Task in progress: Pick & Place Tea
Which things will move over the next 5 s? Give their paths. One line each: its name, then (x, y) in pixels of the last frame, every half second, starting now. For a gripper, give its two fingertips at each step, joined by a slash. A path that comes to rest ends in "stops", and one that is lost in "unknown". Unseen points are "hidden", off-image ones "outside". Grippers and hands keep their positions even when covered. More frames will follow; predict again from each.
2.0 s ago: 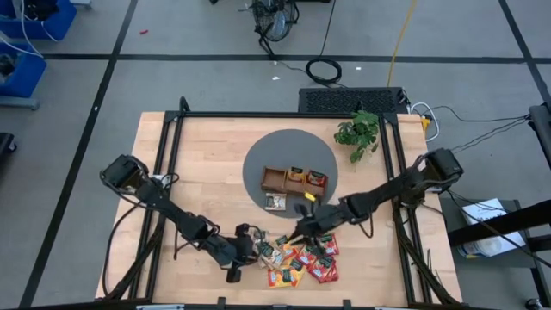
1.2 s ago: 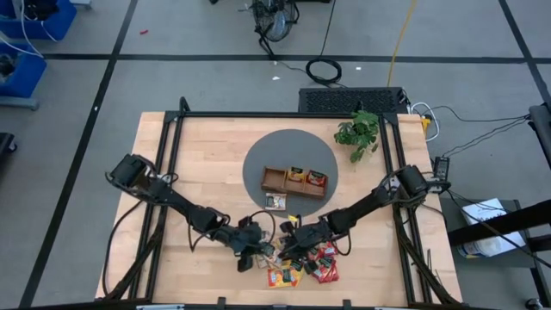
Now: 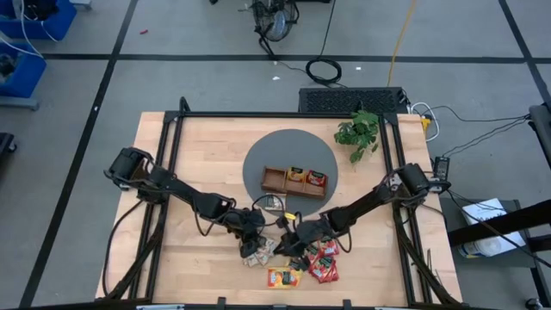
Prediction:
beige tea packet: (269, 245) (268, 244) (267, 243) (266, 242) (267, 236) (273, 229) (272, 226) (274, 221) (275, 217) (280, 218) (280, 218)
pile of beige tea packets: (257, 253) (257, 253) (250, 253) stops
robot's left gripper: (258, 237)/(259, 247) (253, 231)/(257, 242) (256, 231)/(260, 242) (261, 233)/(262, 238) (257, 228)/(257, 228) (259, 226)/(259, 226) (265, 222)/(265, 222) (266, 223)/(266, 223) (261, 216)/(262, 223) (262, 210)/(264, 226) (275, 209)/(276, 225)
robot's right gripper: (272, 254)/(272, 254) (273, 253)/(273, 253) (270, 250)/(270, 250) (270, 249)/(270, 249) (266, 247)/(265, 245) (267, 233)/(265, 222) (266, 225)/(265, 214) (267, 217)/(267, 214) (268, 212)/(268, 212) (288, 212)/(288, 212) (286, 214)/(286, 214)

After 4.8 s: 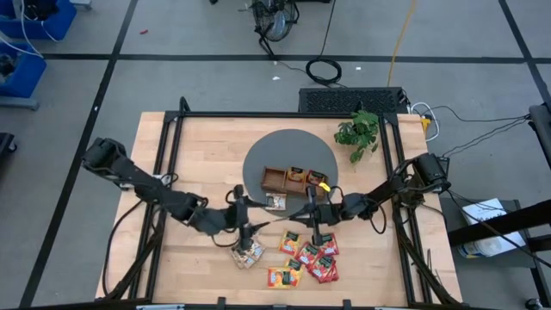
beige tea packet: (281, 219) (279, 217) (280, 218) (278, 217) (276, 217) (275, 217) (273, 213) (272, 190) (271, 171) stops
robot's left gripper: (270, 207)/(271, 223) (277, 206)/(278, 222) (277, 220)/(277, 220) (272, 216)/(272, 217) (270, 218)/(270, 218) (270, 218)/(270, 218) (267, 216)/(267, 221) (251, 227)/(251, 234) stops
robot's right gripper: (287, 216)/(287, 216) (286, 214)/(286, 214) (286, 214)/(286, 214) (287, 219)/(286, 213) (278, 221)/(277, 211) (275, 221)/(274, 218) (274, 212)/(274, 212) (278, 182)/(278, 182) (275, 167)/(275, 167) (275, 169)/(275, 169) (275, 171)/(276, 170)

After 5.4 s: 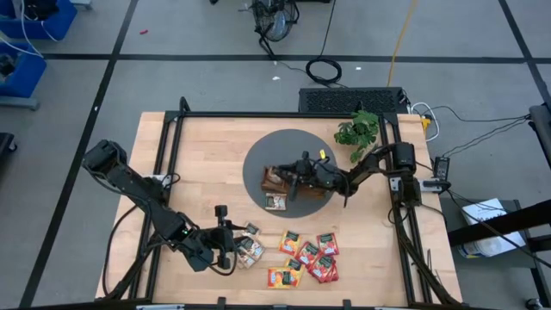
robot's left gripper: (249, 229)/(249, 236) (246, 215)/(248, 222) (249, 189)/(252, 195) (252, 179)/(256, 183) (259, 187)/(261, 193) (272, 199)/(273, 206) (278, 179)/(279, 185) (279, 168)/(281, 174) (281, 174)/(282, 181) (277, 226)/(276, 233) (282, 242)/(280, 250)
robot's right gripper: (274, 170)/(277, 165) (288, 187)/(289, 181) (306, 216)/(306, 215) (315, 204)/(315, 204) (318, 191)/(318, 191) (312, 200)/(312, 200) (311, 205)/(311, 205) (312, 205)/(312, 205) (312, 205)/(312, 205) (312, 224)/(312, 224) (314, 228)/(314, 228)

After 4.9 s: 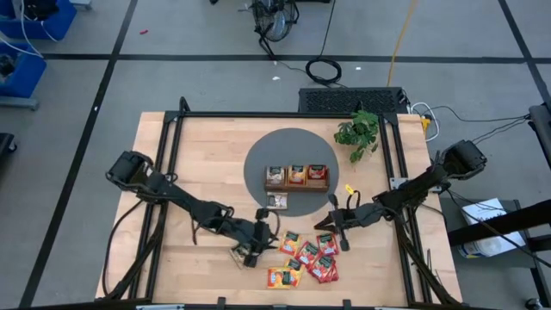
red tea packet: (308, 254) (308, 254) (311, 254) (311, 254) (313, 251) (317, 247) (320, 243) (321, 242) (320, 241) (317, 237) (314, 232)
robot's left gripper: (280, 240)/(279, 248) (298, 259)/(296, 267) (309, 255)/(308, 262) (304, 253)/(303, 260) (306, 254)/(305, 261) (309, 246)/(308, 253) (311, 241)/(311, 248) (313, 241)/(313, 247) (314, 241)/(314, 247) (302, 241)/(300, 248) (263, 238)/(262, 246)
robot's right gripper: (313, 228)/(313, 228) (317, 230)/(317, 230) (322, 247)/(322, 247) (322, 243)/(322, 242) (323, 238)/(323, 235) (325, 242)/(325, 238) (324, 242)/(325, 238) (324, 239)/(325, 236) (325, 238)/(325, 238) (322, 236)/(322, 236) (321, 228)/(321, 228)

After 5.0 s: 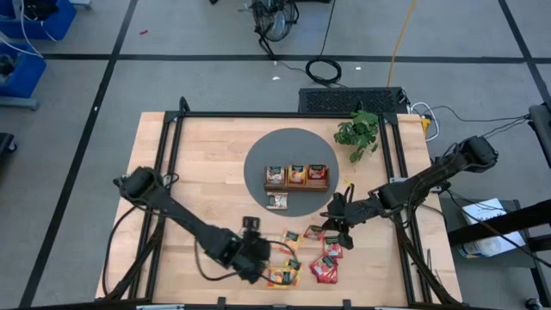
red tea packet: (314, 232) (315, 206) (314, 183) (315, 176) stops
robot's left gripper: (263, 238)/(262, 246) (253, 219)/(254, 226) (255, 211)/(255, 218) (254, 211)/(255, 218) (254, 212)/(255, 219) (254, 212)/(255, 219) (254, 212)/(255, 219) (255, 218)/(256, 224) (274, 254)/(274, 255) (284, 250)/(284, 250) (281, 248)/(281, 248)
robot's right gripper: (321, 228)/(321, 228) (320, 202)/(320, 202) (323, 171)/(323, 171) (320, 170)/(320, 170) (317, 169)/(317, 169) (318, 168)/(319, 167) (318, 169)/(318, 167) (307, 196)/(307, 196) (302, 233)/(302, 232) (298, 231)/(299, 227) (298, 234)/(299, 229)

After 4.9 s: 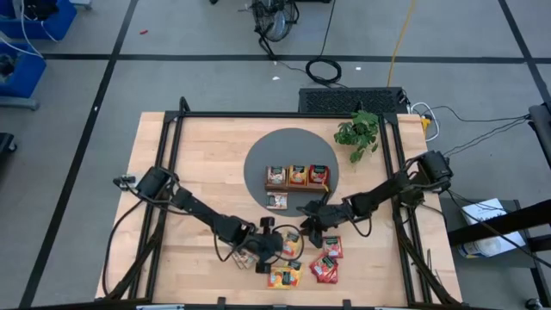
yellow tea packet: (291, 243) (296, 243) (297, 243) (298, 243) (300, 233) (299, 202) (297, 179) stops
robot's left gripper: (281, 247)/(281, 248) (285, 247)/(285, 247) (286, 246)/(286, 246) (287, 246)/(287, 247) (275, 256)/(274, 259) (265, 244)/(265, 245) (256, 238)/(256, 241) (256, 234)/(256, 237) (255, 231)/(255, 233) stops
robot's right gripper: (298, 234)/(299, 229) (299, 238)/(300, 233) (303, 244)/(304, 240) (302, 244)/(302, 244) (305, 236)/(305, 236) (304, 198)/(304, 198) (303, 174)/(303, 174) (302, 171)/(302, 171) (302, 169)/(302, 169) (297, 171)/(297, 171) (297, 173)/(298, 168)

